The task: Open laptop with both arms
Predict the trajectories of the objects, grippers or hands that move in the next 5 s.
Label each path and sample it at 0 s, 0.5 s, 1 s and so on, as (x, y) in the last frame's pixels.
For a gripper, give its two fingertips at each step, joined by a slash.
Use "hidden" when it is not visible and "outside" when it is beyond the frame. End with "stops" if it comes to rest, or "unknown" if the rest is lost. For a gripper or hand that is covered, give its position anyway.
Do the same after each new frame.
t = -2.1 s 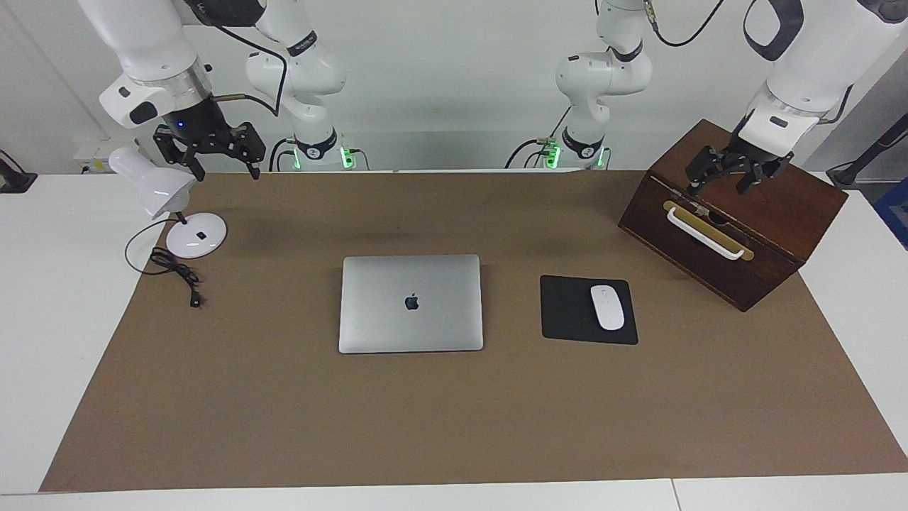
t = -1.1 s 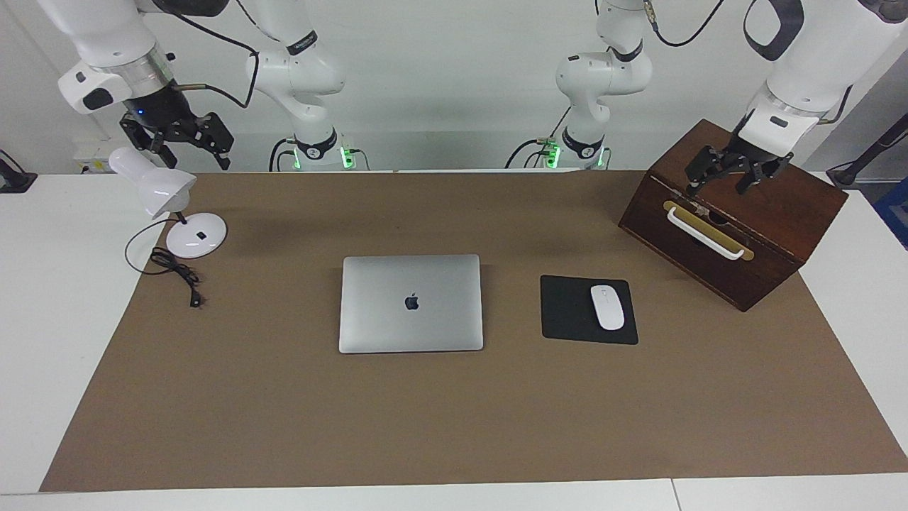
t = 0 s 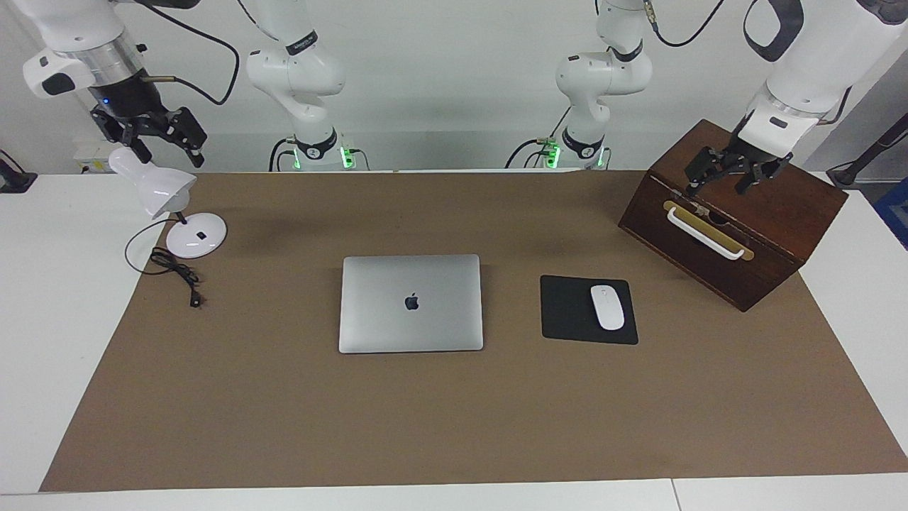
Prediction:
robot's left gripper: (693, 192)/(738, 189) (690, 193)/(735, 190) (691, 194)/(736, 191) (703, 202)/(717, 201) (694, 216)/(695, 216) (647, 234)/(648, 234) (605, 237)/(605, 237) (552, 238)/(553, 238) (512, 233)/(512, 233) (486, 231)/(486, 231) (476, 237)/(476, 237)
robot's right gripper: (149, 159)/(198, 163) (156, 184)/(193, 187) (182, 214)/(191, 214) (173, 224)/(216, 227) (201, 239)/(245, 245) (243, 253)/(279, 262) (287, 254)/(312, 267) (323, 251)/(342, 266) (356, 251)/(375, 265) (376, 253)/(394, 266) (392, 252)/(408, 265)

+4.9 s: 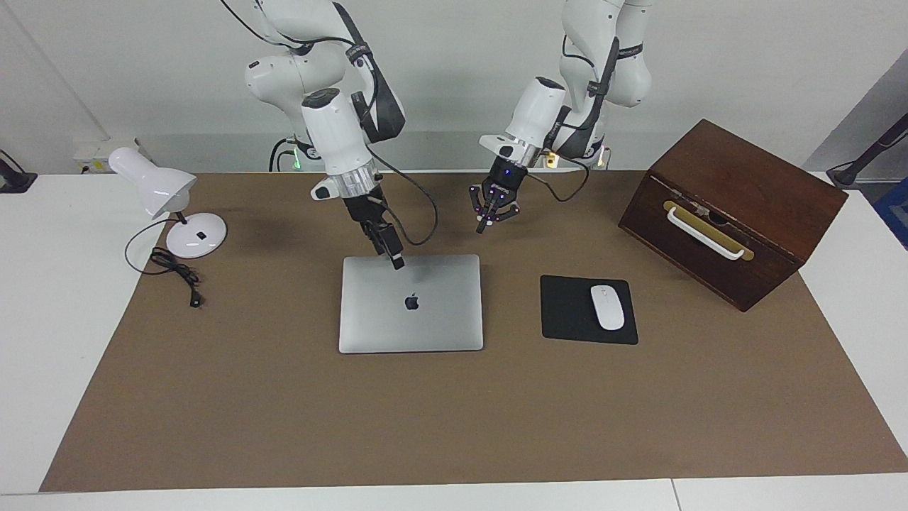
robot's left gripper: (476, 235)/(476, 235) (474, 246)/(474, 246) (468, 258)/(468, 258) (470, 264)/(471, 264) (466, 272)/(466, 272) stops
robot's right gripper: (389, 253)/(405, 267) (389, 251)/(405, 263) (390, 246)/(405, 258) (389, 246)/(405, 258) (385, 248)/(400, 260) (382, 252)/(397, 265) (384, 255)/(398, 268) (384, 256)/(399, 269) (386, 261)/(401, 274) (386, 263)/(400, 276) (386, 275)/(399, 288)

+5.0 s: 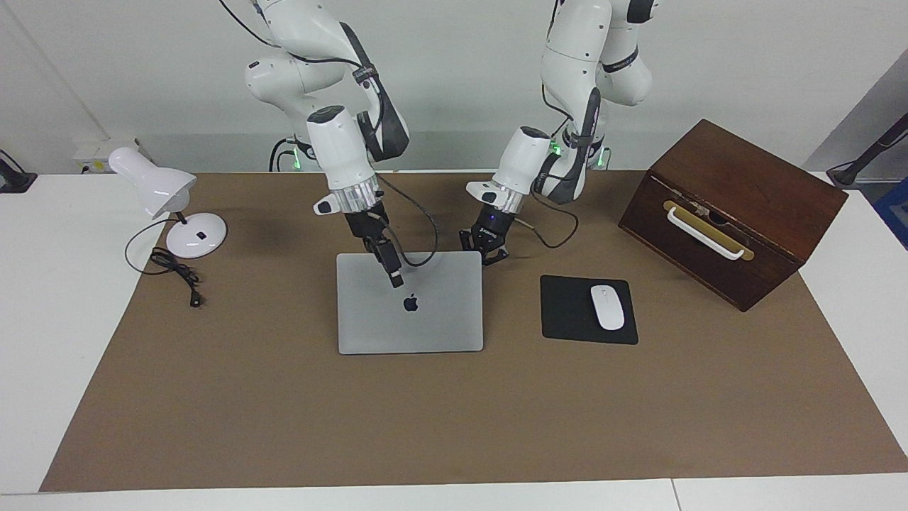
robot's right gripper: (386, 276)/(400, 289) (394, 284)/(408, 298) (397, 291)/(412, 304) (394, 302)/(408, 316) (386, 312)/(401, 326) (385, 312)/(401, 327) (387, 303)/(405, 321) (366, 300)/(388, 319) (331, 279)/(362, 296) (261, 237)/(307, 244) (198, 238)/(254, 234)

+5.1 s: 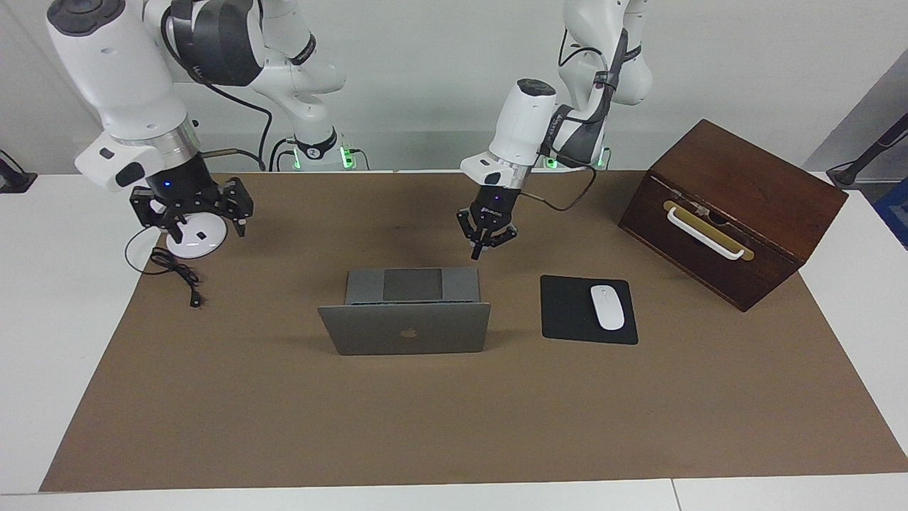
robot's left gripper: (475, 258)/(475, 258) (503, 247)/(504, 247) (568, 231)/(569, 231) (636, 213)/(647, 214) (676, 200)/(722, 200) (714, 197)/(757, 192) (723, 184)/(769, 180) (701, 198)/(748, 197) (691, 202)/(737, 200) stops
robot's right gripper: (183, 239)/(241, 233) (168, 234)/(222, 233) (170, 224)/(221, 228) (173, 207)/(222, 210) (190, 207)/(237, 210) (193, 206)/(240, 209) (206, 205)/(254, 207) (202, 206)/(249, 208) (199, 210)/(247, 213) (195, 210)/(243, 213) (191, 207)/(239, 210)

